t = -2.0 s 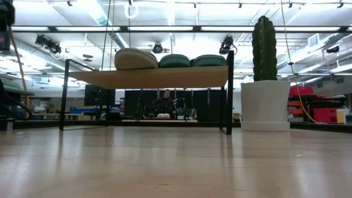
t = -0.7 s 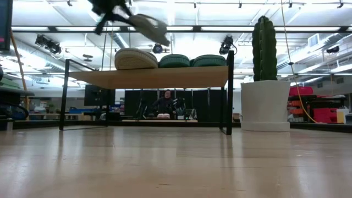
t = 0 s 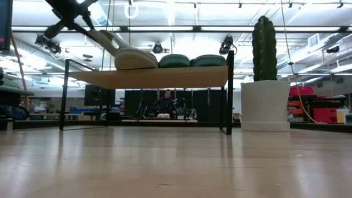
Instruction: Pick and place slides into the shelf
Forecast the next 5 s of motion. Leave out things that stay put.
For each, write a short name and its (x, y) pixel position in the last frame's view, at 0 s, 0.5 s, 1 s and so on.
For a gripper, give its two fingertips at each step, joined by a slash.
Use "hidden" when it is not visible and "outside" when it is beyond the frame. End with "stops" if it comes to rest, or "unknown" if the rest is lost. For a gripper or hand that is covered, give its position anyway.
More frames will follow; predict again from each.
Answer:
beige slide sandal: (112, 46) (103, 49) (97, 52) (107, 52) (110, 50) (112, 49) (114, 46) (113, 45) (112, 47) stops
beige slide sandal: (136, 59) (136, 59) (136, 59) (153, 56) stops
green slide sandal: (174, 62) (174, 62) (174, 62) (194, 59) stops
green slide sandal: (208, 62) (208, 62) (208, 62) (228, 59) stops
wooden shelf with black frame: (150, 85) (150, 85) (150, 85) (165, 84) stops
robot's left gripper: (98, 40)/(100, 39) (90, 43)/(92, 41) (84, 45)/(86, 43) (92, 48)/(94, 46) (93, 47)/(95, 46) (98, 39)/(100, 37) (99, 37)/(101, 35) (97, 34)/(99, 32) (97, 42)/(102, 38) (87, 48)/(98, 39) (91, 46)/(107, 32)

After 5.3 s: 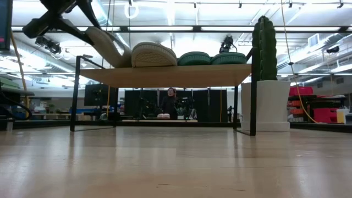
beige slide sandal: (109, 48) (107, 50) (106, 51) (109, 49) (111, 48) (114, 48) (109, 50) (105, 52) stops
robot's left gripper: (94, 44)/(104, 35) (89, 47)/(101, 37) (86, 49)/(104, 33) (91, 44)/(94, 42) (94, 41)/(97, 39) (96, 42)/(99, 38) (83, 51)/(97, 40) (73, 56)/(94, 40) (67, 50)/(88, 34) (72, 48)/(90, 36) (94, 50)/(110, 42)

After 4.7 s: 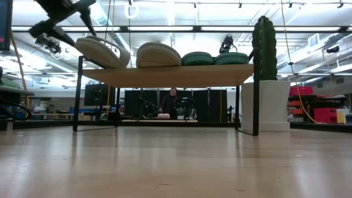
beige slide sandal: (103, 53) (103, 53) (103, 53) (104, 53) (105, 53) (105, 53) (107, 53) (106, 53) (106, 53) (110, 54) (112, 56)
robot's left gripper: (80, 48)/(97, 38) (99, 59)/(116, 52) (108, 62)/(122, 57) (115, 59)/(118, 58) (102, 62)/(103, 62) (106, 64)/(107, 64) (114, 66)/(115, 66) (104, 58)/(104, 58) (95, 49)/(96, 49) (95, 49)/(96, 49) (100, 57)/(101, 57)

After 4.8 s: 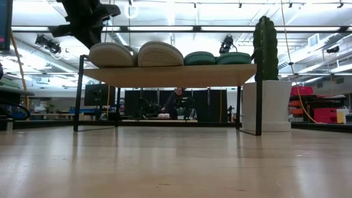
beige slide sandal: (112, 56) (112, 57) (112, 57) (112, 57) (112, 57) (112, 57) (112, 57) (111, 57) (109, 57) (105, 57) (105, 57)
beige slide sandal: (160, 54) (159, 54) (159, 54) (159, 54) (159, 54) (159, 54) (159, 54) (158, 54) (154, 54) (149, 53) (149, 53)
green slide sandal: (199, 59) (199, 59) (199, 59) (199, 59) (199, 59) (199, 59) (199, 59) (198, 61) (195, 57) stops
robot's left gripper: (100, 56)/(100, 56) (98, 50)/(99, 50) (103, 28)/(105, 26) outside outside outside outside outside outside outside outside
robot's right gripper: outside outside outside outside (217, 36)/(210, 32) (202, 43)/(198, 36) (198, 50)/(193, 46) (196, 57)/(196, 57) (189, 46)/(189, 46) (186, 38)/(186, 38) (190, 41)/(186, 40)

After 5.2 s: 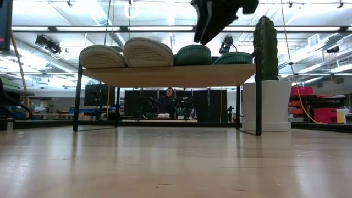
robot's right gripper: (199, 38)/(193, 37) outside/(218, 0) outside outside outside outside (255, 10)/(255, 10) (267, 12)/(267, 12) (280, 4)/(280, 4) (278, 9)/(278, 9) (279, 10)/(279, 10)

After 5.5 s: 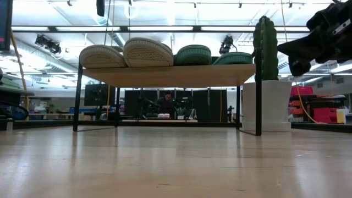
robot's left gripper: outside outside (125, 0)/(125, 0) outside outside (91, 2)/(91, 2) (84, 2)/(84, 2) (89, 22)/(89, 22) (88, 40)/(88, 40) (87, 46)/(87, 45) (88, 47)/(86, 44)

